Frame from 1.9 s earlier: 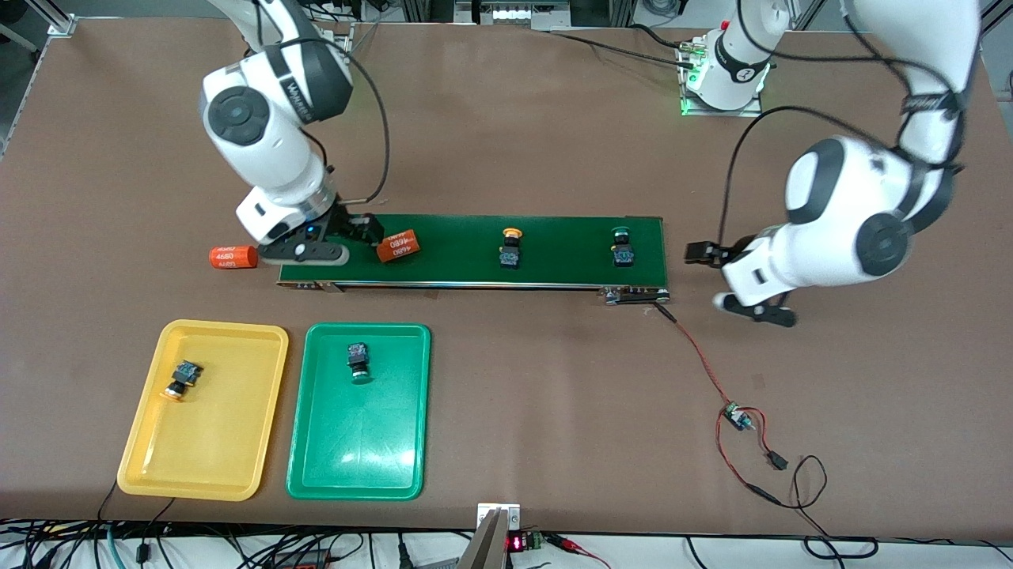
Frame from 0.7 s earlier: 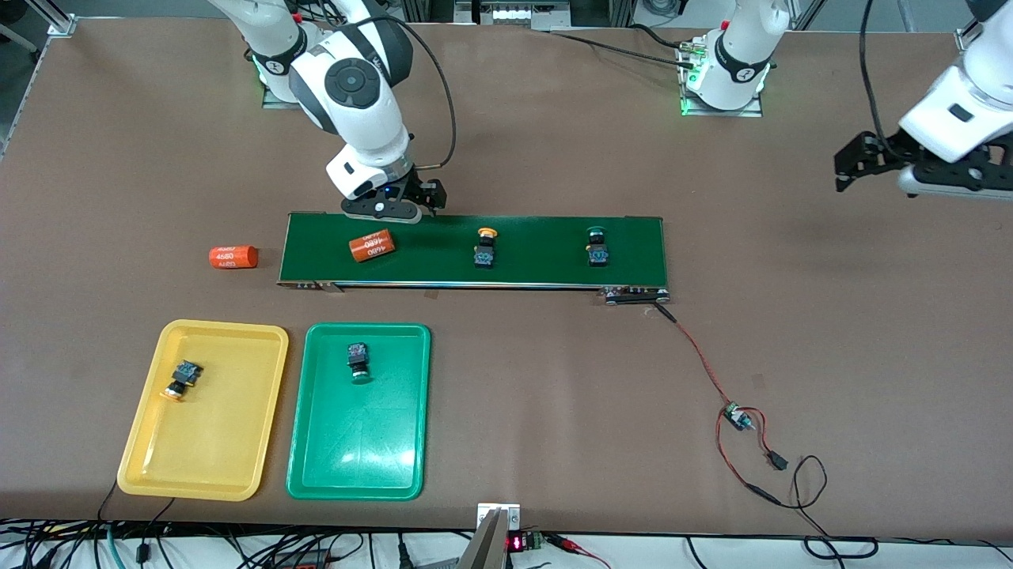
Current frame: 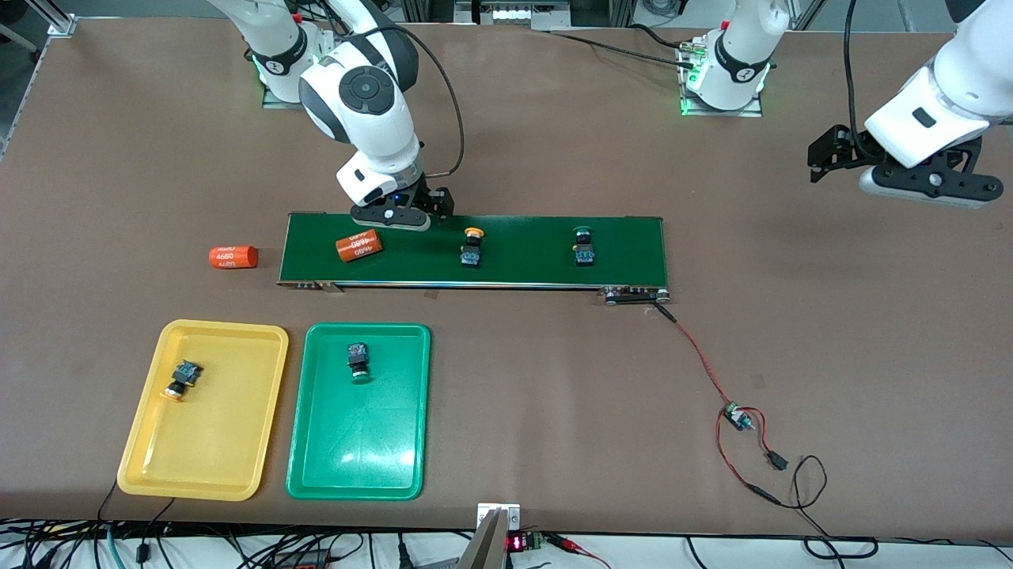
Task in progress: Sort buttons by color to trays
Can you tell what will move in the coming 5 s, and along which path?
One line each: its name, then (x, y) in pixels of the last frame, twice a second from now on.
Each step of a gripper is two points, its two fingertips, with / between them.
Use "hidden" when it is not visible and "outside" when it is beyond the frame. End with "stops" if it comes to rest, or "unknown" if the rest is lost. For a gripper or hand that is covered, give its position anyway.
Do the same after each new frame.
orange cylinder: (358, 245) (348, 246) (338, 246) (328, 247) (317, 248) (307, 250) (301, 253) hidden (277, 258) (247, 273) (231, 288)
yellow-capped push button: (472, 248) (461, 248) (451, 248) (440, 248) (430, 248) (419, 248) (388, 262) (312, 287) (236, 318) (215, 337) (217, 349)
green-capped push button: (584, 247) (574, 247) (563, 247) (552, 247) (541, 247) (530, 247) (520, 247) (511, 247) (500, 247) (491, 247) (481, 246)
robot's right gripper: (394, 217)/(438, 222) (400, 224)/(444, 228) (406, 236)/(450, 239) (408, 244)/(451, 246) (403, 252)/(444, 254) (409, 260)/(427, 262) (377, 282)/(397, 283) (294, 311)/(316, 309) (226, 338)/(248, 332) (201, 357)/(222, 351) (208, 374)/(228, 368)

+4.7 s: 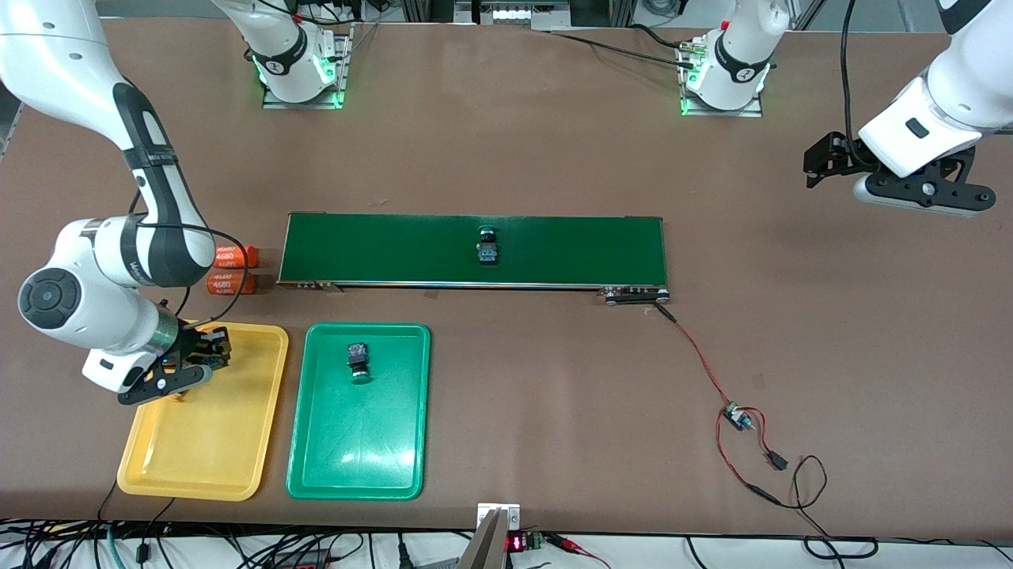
orange cylinder: (233, 283) (231, 290) (228, 298) stops
yellow-capped push button: (212, 343) (219, 352) (226, 361) (233, 370) stops
green-capped push button: (488, 247) (478, 246) (468, 246) (458, 245) (447, 245) (437, 245) (426, 245) (416, 245) (405, 245) (395, 245) (387, 245)
robot's right gripper: (204, 362)/(224, 355) (211, 377)/(230, 372) (206, 381)/(236, 372) (215, 349)/(261, 341) (278, 275)/(328, 274) (327, 240)/(374, 242) (361, 231)/(406, 234) (381, 225)/(424, 226) (381, 234)/(424, 232) (368, 249)/(410, 248) (368, 256)/(400, 256)

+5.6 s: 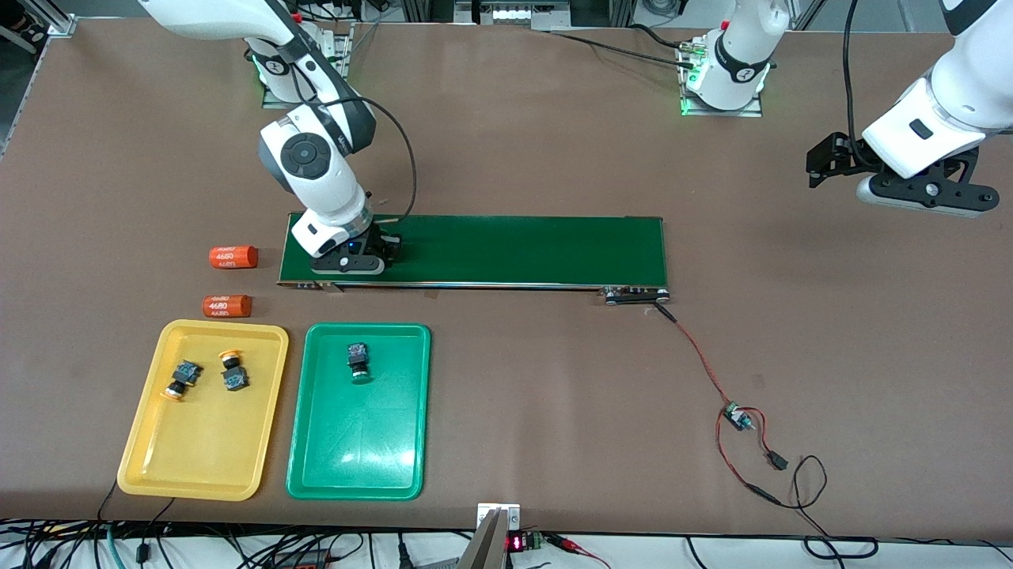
green-capped push button: (378, 247) (358, 259) (329, 293) (325, 345) (329, 364) stops
robot's right gripper: (369, 263)/(387, 263) (338, 274)/(358, 275) (308, 316)/(331, 315) (314, 367)/(334, 364) (315, 383)/(333, 378) (317, 384)/(338, 379) (302, 388)/(346, 378) (270, 360)/(320, 351) (208, 305)/(266, 301) (115, 230)/(181, 234) (80, 174)/(144, 183)

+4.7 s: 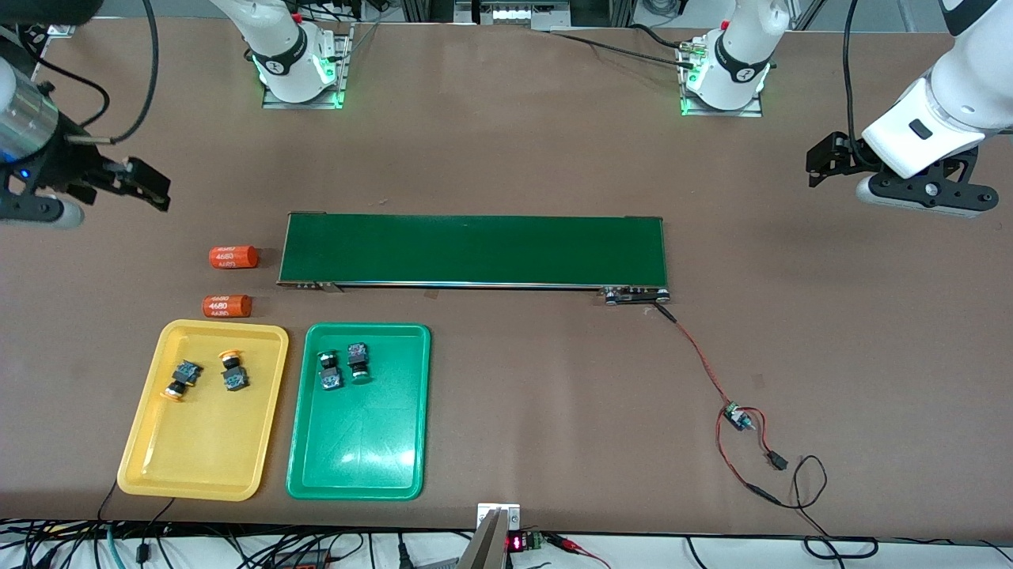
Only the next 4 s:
robot's right gripper: (97, 201)/(164, 207) (74, 172)/(137, 180) (85, 174)/(146, 182) (94, 187)/(154, 193) (92, 195)/(153, 200) (100, 191)/(161, 196) (86, 191)/(146, 197) stops

